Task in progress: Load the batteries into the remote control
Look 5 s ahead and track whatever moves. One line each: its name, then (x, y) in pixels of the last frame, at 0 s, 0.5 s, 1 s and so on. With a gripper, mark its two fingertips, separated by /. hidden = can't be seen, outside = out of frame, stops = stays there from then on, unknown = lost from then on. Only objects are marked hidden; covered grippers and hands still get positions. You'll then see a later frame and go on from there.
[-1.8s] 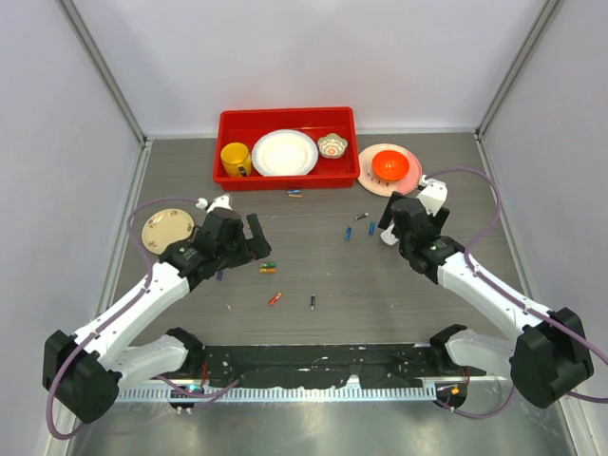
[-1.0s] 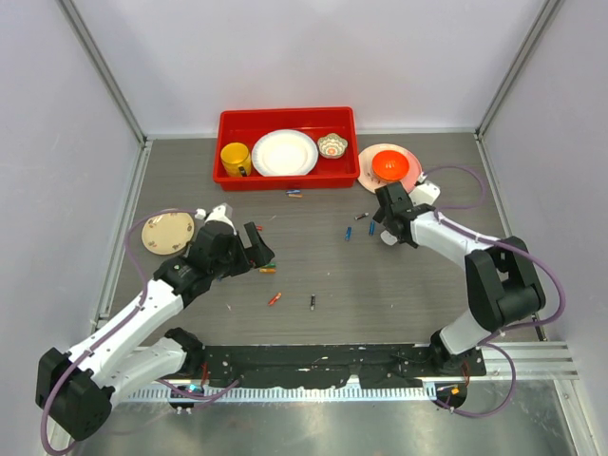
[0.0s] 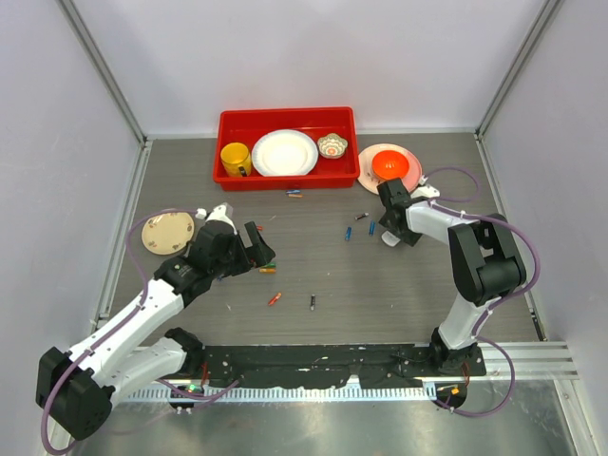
white remote control: (405, 223) (379, 239) (353, 256) (334, 268) (331, 270) (331, 270) (331, 270) (331, 270) (331, 270) (324, 272) (311, 263)
robot's left gripper: (245, 262)/(273, 253) (245, 262)/(273, 253) (244, 262)/(271, 252) (239, 267)/(265, 255) (240, 270)/(265, 258) (278, 268)/(308, 263) (313, 256)/(344, 259) (313, 257)/(343, 259) (317, 258)/(340, 257) (324, 260)/(339, 259) (304, 237)/(317, 232)
robot's right gripper: (392, 227)/(411, 240) (393, 230)/(408, 238) (346, 245)/(364, 247) (326, 275)/(344, 273) (315, 275)/(345, 274) (359, 245)/(391, 253) (370, 255)/(403, 263) (374, 253)/(407, 261) (373, 254)/(406, 263) (374, 254)/(406, 263) (353, 251)/(384, 257)

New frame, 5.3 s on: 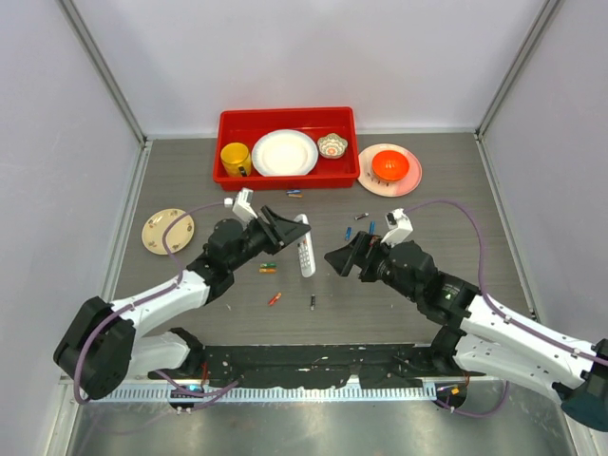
white remote control: (305, 246) (303, 245) (302, 244) (301, 244) (300, 245) (302, 245) (309, 245) (317, 245) stops
robot's left gripper: (301, 232)/(308, 227) (303, 225)/(303, 225) (303, 225)/(302, 225) (302, 224)/(300, 223) (301, 226)/(299, 225) (301, 226)/(299, 225) (297, 221)/(305, 216) (300, 241)/(320, 238) stops
robot's right gripper: (328, 255)/(353, 257) (310, 256)/(321, 257) (305, 260)/(314, 257) (291, 265)/(300, 260) (290, 263)/(295, 258) (291, 265)/(294, 261) (304, 267)/(316, 258) (317, 268)/(332, 258) stops

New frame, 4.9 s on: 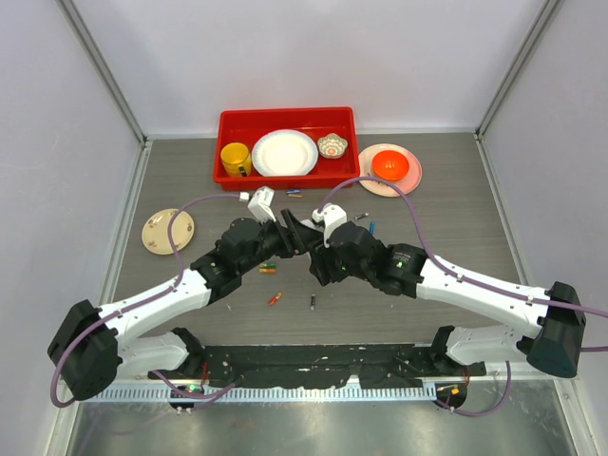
white remote control: (314, 246) (314, 246) (308, 249) (296, 255) (288, 254) (285, 256) (284, 261) stops
white battery cover: hidden hidden hidden (302, 270) (298, 266) (294, 268) (292, 273) stops
robot's left gripper: (309, 236)/(323, 234) (314, 234)/(320, 233) (310, 238)/(315, 237) (292, 238)/(296, 237) (285, 238)/(290, 238) (281, 246)/(286, 245) (281, 247)/(287, 247) stops
robot's right gripper: (312, 269)/(328, 259) (312, 270)/(328, 259) (308, 271)/(333, 255) (309, 269)/(334, 259) (316, 270)/(331, 271) (320, 264)/(329, 269) (300, 272)/(308, 277) (298, 272)/(305, 279) stops

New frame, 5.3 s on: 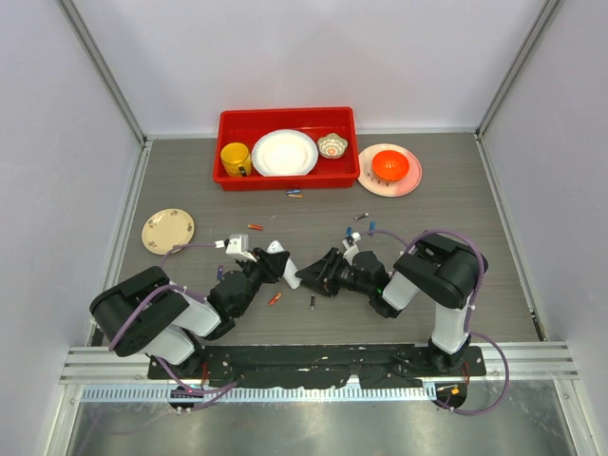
white remote control: (285, 265) (284, 265) (283, 264) (283, 265) (283, 265) (284, 266) (284, 267) (284, 267) (280, 265) (275, 254) (280, 251)
white battery cover: (292, 276) (291, 276) (290, 276) (290, 276) (291, 276) (294, 276) (296, 275) (299, 274) (305, 278) (313, 282) (313, 282)
robot's left gripper: (282, 251)/(287, 251) (282, 251)/(287, 251) (281, 251)/(287, 251) (281, 251)/(287, 251) (282, 252)/(288, 252) (282, 253)/(288, 253) (281, 253)/(287, 253) (282, 254)/(288, 254) (276, 251)/(282, 250) (265, 246)/(272, 245) (274, 234)/(277, 233)
robot's right gripper: (296, 274)/(301, 282) (296, 274)/(301, 281) (296, 275)/(300, 281) (297, 276)/(299, 280) (298, 277)/(300, 279) (301, 277)/(303, 280) (304, 275)/(306, 278) (308, 273)/(310, 276) (312, 272)/(316, 277) (317, 260)/(328, 263) (339, 253)/(359, 254)

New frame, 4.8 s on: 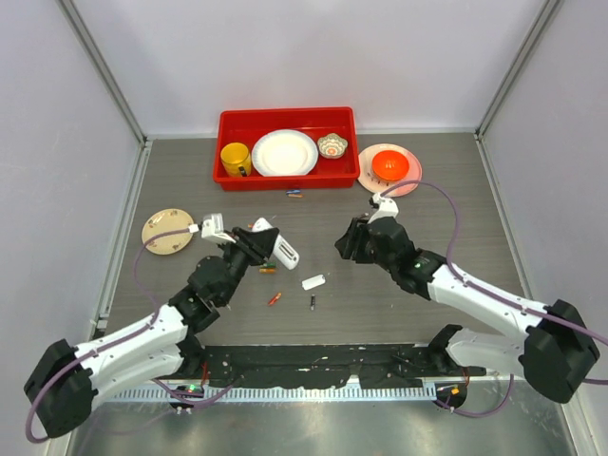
white remote control: (275, 243) (291, 268) (298, 280) (298, 276) (297, 276) (299, 278) (301, 282) (301, 284) (300, 284) (287, 283) (276, 283)
robot's left gripper: (270, 229)/(275, 228) (290, 251)/(291, 249) (300, 265)/(300, 262) (300, 258)/(300, 256) (299, 258)/(300, 256) (302, 261)/(302, 258) (309, 269)/(309, 267) (309, 272)/(310, 271) (307, 271)/(308, 270) (294, 260)/(295, 259) (278, 268)/(279, 267)
robot's right gripper: (337, 244)/(352, 245) (338, 254)/(360, 254) (318, 270)/(333, 269) (303, 283)/(312, 284) (299, 286)/(301, 287) (300, 290)/(302, 289) (303, 293)/(306, 293) (304, 294)/(306, 293) (304, 292)/(310, 289) (326, 289)/(337, 285) (317, 298)/(330, 294)

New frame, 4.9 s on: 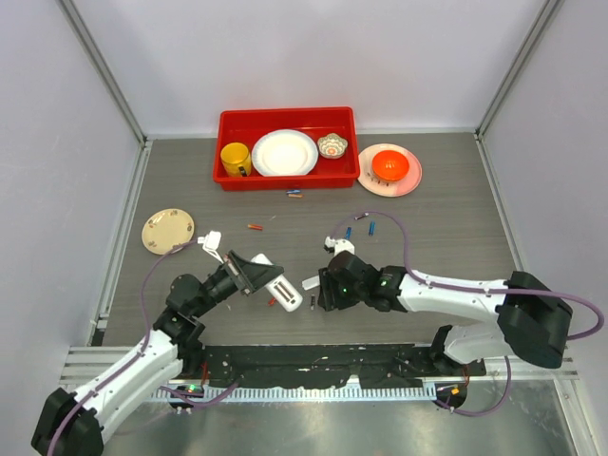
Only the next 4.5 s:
white remote control: (277, 282) (274, 288) (273, 288) (274, 288) (275, 289) (279, 290) (279, 290) (280, 290) (280, 290) (291, 278)
black battery: (313, 302) (313, 302) hidden hidden hidden (355, 283) (358, 281) hidden (353, 285) (350, 266)
robot's left gripper: (280, 267)/(282, 267) (277, 273)/(278, 272) (277, 273)/(278, 273) (277, 274)/(279, 274) (278, 275)/(280, 274) (283, 276)/(285, 275) (283, 276)/(285, 275) (283, 276)/(285, 275) (284, 276)/(286, 275) (293, 266)/(295, 264)
robot's right gripper: (320, 302)/(333, 298) (308, 298)/(322, 294) (309, 300)/(320, 297) (314, 299)/(315, 299) (337, 286)/(338, 285) (353, 280)/(356, 279) (349, 281)/(360, 277) (352, 285)/(361, 282) (355, 287)/(359, 286) (354, 274)/(356, 274)

